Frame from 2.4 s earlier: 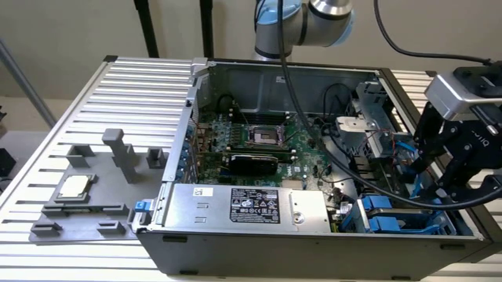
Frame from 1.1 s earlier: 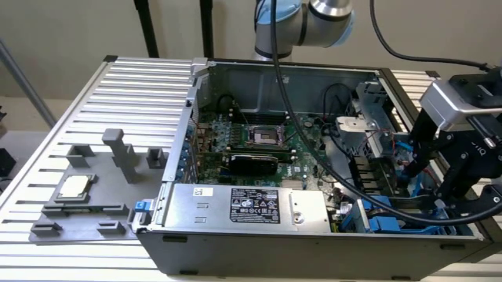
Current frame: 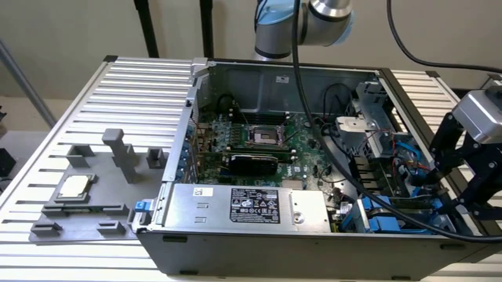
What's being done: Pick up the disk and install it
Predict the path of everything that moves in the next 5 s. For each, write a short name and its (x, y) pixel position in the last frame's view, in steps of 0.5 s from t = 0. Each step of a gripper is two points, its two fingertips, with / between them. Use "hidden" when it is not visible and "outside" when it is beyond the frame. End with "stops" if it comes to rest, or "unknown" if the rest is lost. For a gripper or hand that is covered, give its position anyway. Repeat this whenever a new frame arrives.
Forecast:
gripper: (427, 180)/(445, 209) (431, 184)/(445, 208) (432, 186)/(442, 204) (432, 185)/(443, 203) (434, 184)/(445, 201) (436, 187)/(443, 199) (438, 192)/(442, 199) (437, 192)/(441, 199) (434, 189)/(442, 202) stops

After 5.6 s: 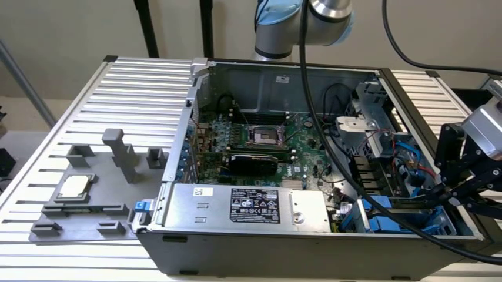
gripper: (432, 194)/(436, 200) (432, 194)/(437, 201) (430, 191)/(438, 203) (429, 192)/(437, 204) (428, 192)/(436, 204) (429, 193)/(435, 202) (429, 194)/(433, 200) (429, 188)/(439, 202) (432, 181)/(445, 200) (431, 181)/(444, 200) (429, 184)/(442, 203)

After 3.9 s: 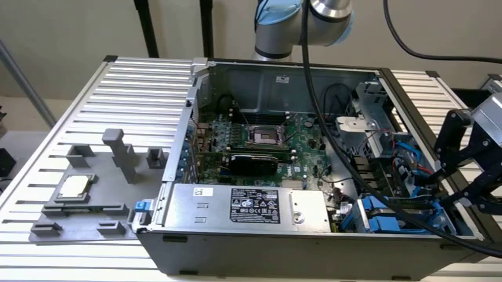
gripper: (432, 181)/(445, 200) (431, 181)/(444, 200) (430, 184)/(442, 203) (428, 186)/(440, 205) (427, 186)/(439, 205) (428, 189)/(436, 202) (427, 189)/(436, 202) (429, 193)/(433, 199) (430, 194)/(432, 198) (429, 192)/(432, 196) (419, 192)/(422, 195)

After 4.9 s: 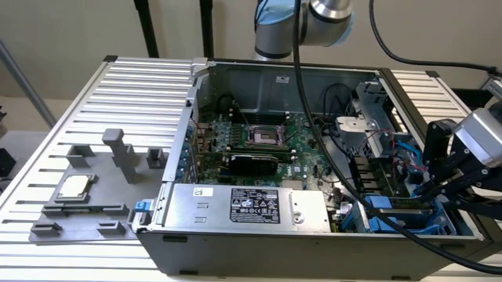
gripper: (422, 192)/(425, 195) (411, 192)/(414, 195) stops

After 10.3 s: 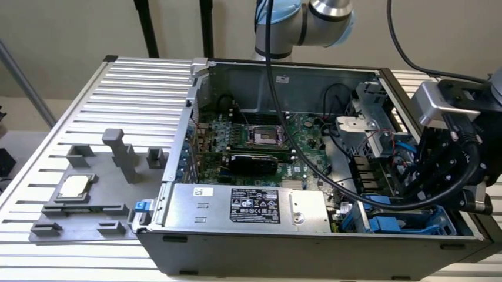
gripper: (410, 195)/(411, 198) (410, 195)/(411, 198) (409, 195)/(410, 198) (408, 193)/(410, 201) (411, 186)/(415, 199) (405, 186)/(409, 199) (391, 186)/(394, 199) (386, 185)/(389, 198) stops

